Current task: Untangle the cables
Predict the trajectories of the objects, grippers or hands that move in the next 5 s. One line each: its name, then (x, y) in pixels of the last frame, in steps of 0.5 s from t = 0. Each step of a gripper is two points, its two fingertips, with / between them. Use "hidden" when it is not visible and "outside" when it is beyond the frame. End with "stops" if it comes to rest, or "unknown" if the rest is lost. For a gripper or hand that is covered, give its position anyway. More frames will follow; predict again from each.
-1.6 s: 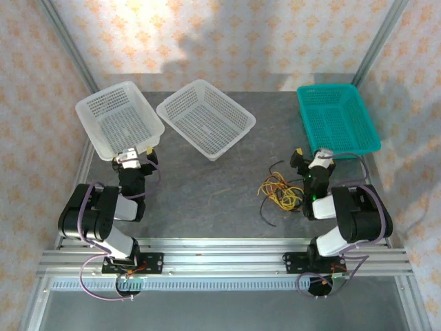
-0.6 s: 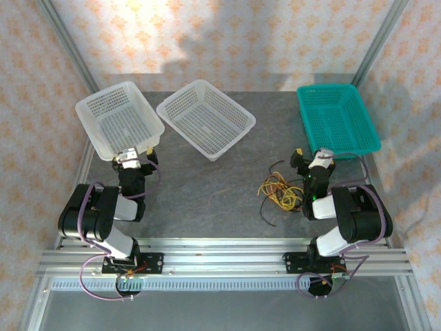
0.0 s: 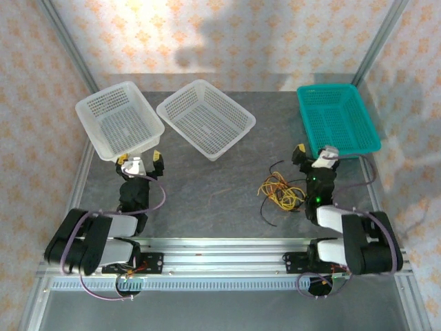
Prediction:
white plastic basket: (120, 121) (120, 121) (120, 121) (120, 121) (120, 121) (120, 121) (133, 121) (148, 122) (159, 125) (167, 129) (167, 129)
white plastic basket: (206, 119) (206, 119) (206, 119) (206, 119) (206, 119) (207, 119) (214, 118) (222, 116) (227, 115) (232, 113) (232, 113)
robot's left gripper: (128, 154)/(154, 151) (119, 150)/(144, 141) (132, 148)/(155, 137) (143, 132)/(165, 121) (144, 118)/(165, 108) (147, 114)/(168, 107) (152, 117)/(174, 114) (176, 123)/(197, 124) (195, 132)/(214, 136) (181, 113)/(204, 114) (184, 111)/(203, 108)
robot's right gripper: (303, 145)/(327, 152) (306, 128)/(328, 137) (297, 137)/(314, 149) (255, 146)/(274, 151) (226, 147)/(245, 148) (224, 137)/(242, 140) (229, 136)/(248, 139) (238, 136)/(256, 143) (273, 127)/(290, 137) (278, 128)/(297, 136) (247, 122)/(266, 124)

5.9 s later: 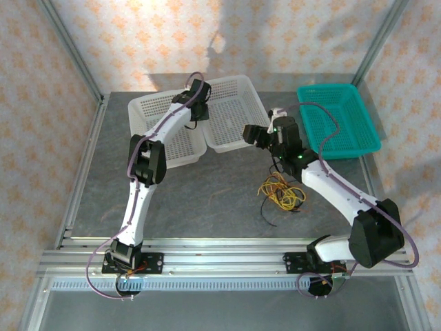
white plastic basket: (232, 113) (232, 116) (232, 120) stops
teal plastic basket: (337, 121) (337, 121) (337, 121) (337, 121) (337, 122) (336, 122) (332, 123) (321, 124) (318, 125) (317, 125) (314, 124)
robot's left gripper: (190, 115)/(201, 114) (192, 115)/(200, 116) (195, 117)/(203, 119) (193, 105)/(214, 111) (186, 104)/(209, 103) (182, 133)/(203, 127) (183, 127)/(203, 122) (183, 128)/(204, 124) (176, 128)/(195, 121) stops
robot's right gripper: (248, 128)/(266, 130) (251, 127)/(269, 130) (261, 127)/(280, 131) (288, 126)/(306, 134) (302, 120)/(319, 130) (298, 115)/(313, 121) (290, 120)/(303, 124) (275, 120)/(290, 123) (300, 113)/(305, 116) (295, 119)/(297, 121) (285, 118)/(288, 119)

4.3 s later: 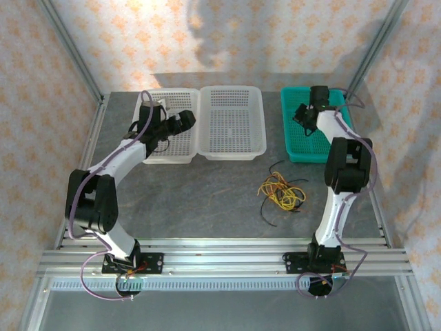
white plastic basket: (165, 126) (165, 126) (165, 126) (164, 126) (163, 126) (163, 126) (163, 126) (164, 125) (166, 118) (167, 112) (167, 112)
white plastic basket: (232, 123) (232, 123) (232, 123) (230, 123) (230, 123) (230, 123) (230, 123) (232, 121) (232, 115) (232, 109) (232, 109)
teal plastic basket: (318, 125) (316, 124) (307, 124) (299, 125) (297, 126) (297, 126) (297, 126) (299, 125) (298, 118) (297, 112) (297, 112)
robot's left gripper: (174, 125)/(192, 117) (175, 127)/(193, 119) (173, 129)/(192, 120) (175, 129)/(193, 122) (175, 132)/(195, 126) (180, 138)/(201, 135) (189, 139)/(204, 138) (194, 136)/(206, 136) (198, 128)/(208, 128) (197, 119)/(207, 121) (189, 113)/(212, 116)
robot's right gripper: (298, 119)/(301, 120) (288, 117)/(291, 118) (279, 118)/(281, 119) (269, 119)/(271, 121) (274, 120)/(280, 123) (265, 128)/(279, 132) (262, 136)/(274, 138) (262, 132)/(270, 134) (263, 123)/(270, 124) (261, 118)/(268, 119) (260, 113)/(274, 116)

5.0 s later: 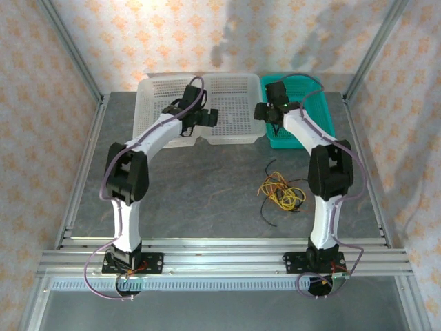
yellow cable: (282, 193) (282, 193) (282, 193) (282, 193) (281, 193) (260, 194) (234, 194) (218, 194) stops
orange cable: (282, 189) (282, 189) (282, 189) (282, 189) (281, 189) (261, 189) (236, 189) (220, 190) stops
black cable: (280, 193) (280, 193) (280, 193) (280, 193) (280, 193) (259, 194) (233, 195) (217, 195) stops
robot's left gripper: (189, 113)/(212, 115) (197, 128)/(222, 131) (235, 163)/(258, 168) (250, 172)/(272, 178) (249, 175)/(271, 180) (241, 175)/(264, 180) (207, 177)/(228, 175) (193, 178)/(214, 176) (198, 180)/(219, 179) (198, 188)/(216, 184) (201, 189)/(220, 187)
robot's right gripper: (260, 113)/(274, 116) (271, 128)/(284, 131) (292, 165)/(305, 173) (293, 176)/(312, 191) (290, 181)/(306, 193) (276, 185)/(289, 194) (238, 185)/(250, 191) (221, 177)/(235, 182) (230, 180)/(246, 179) (230, 191)/(239, 190) (232, 193)/(234, 193)

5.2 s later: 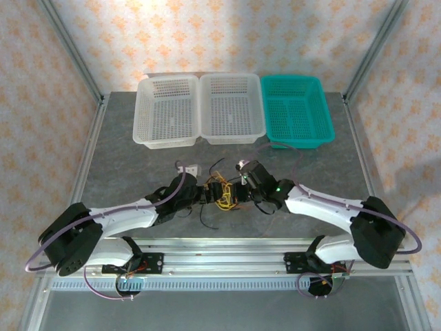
yellow cable: (222, 192) (224, 188) (227, 186) (231, 186) (234, 185) (240, 180) (243, 176) (235, 180) (235, 197) stops
orange cable: (222, 188) (224, 184) (227, 182) (229, 181) (229, 180) (236, 183) (240, 187) (232, 188) (228, 192) stops
black cable: (219, 193) (221, 190) (223, 188) (225, 186) (227, 184) (233, 182) (238, 180) (233, 180) (229, 191) stops
robot's left gripper: (201, 189)/(221, 187) (204, 188)/(225, 187) (207, 186)/(227, 185) (204, 185)/(226, 182) (203, 185)/(225, 182) (203, 185)/(224, 183) (202, 185)/(223, 182) (181, 172)/(202, 166) (190, 175)/(212, 172) (206, 182)/(228, 183) (199, 186)/(221, 185)
robot's right gripper: (232, 190)/(232, 190) (233, 186)/(233, 186) (234, 189)/(234, 189) (240, 183)/(240, 183) (249, 182)/(249, 182) (257, 168)/(257, 168) (258, 167)/(258, 167) (245, 168)/(245, 168) (247, 183)/(258, 181) (252, 182)/(261, 180) (248, 206)/(256, 205)

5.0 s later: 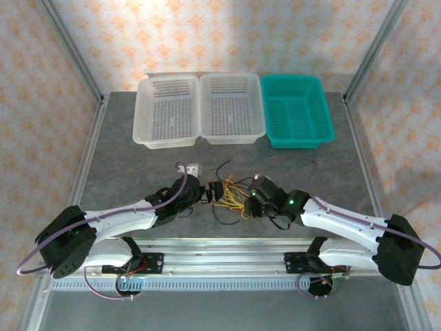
yellow cable: (235, 198) (229, 193) (224, 187) (223, 186) (224, 186) (226, 188) (230, 189) (235, 189) (236, 185) (235, 181) (234, 177)
orange cable: (229, 192) (226, 188) (223, 184) (223, 183) (223, 184) (224, 186) (228, 187) (232, 186) (228, 183) (224, 181) (219, 178)
black cable: (229, 192) (226, 187) (222, 182) (221, 181) (221, 181) (220, 182) (224, 183) (228, 183) (227, 181) (224, 178) (222, 175)
robot's left gripper: (199, 186)/(220, 185) (193, 185)/(213, 181) (191, 187)/(211, 183) (197, 189)/(216, 185) (195, 190)/(214, 185) (199, 182)/(218, 176) (208, 176)/(230, 172) (208, 182)/(230, 179) (200, 180)/(223, 177) (189, 178)/(212, 174) (186, 178)/(208, 173)
robot's right gripper: (248, 206)/(256, 205) (240, 205)/(246, 205) (236, 187)/(246, 186) (226, 185)/(235, 182) (224, 183)/(229, 181) (228, 174)/(228, 174) (233, 170)/(233, 170) (241, 159)/(241, 159) (264, 148)/(264, 148) (295, 143)/(295, 143) (316, 139)/(316, 139)

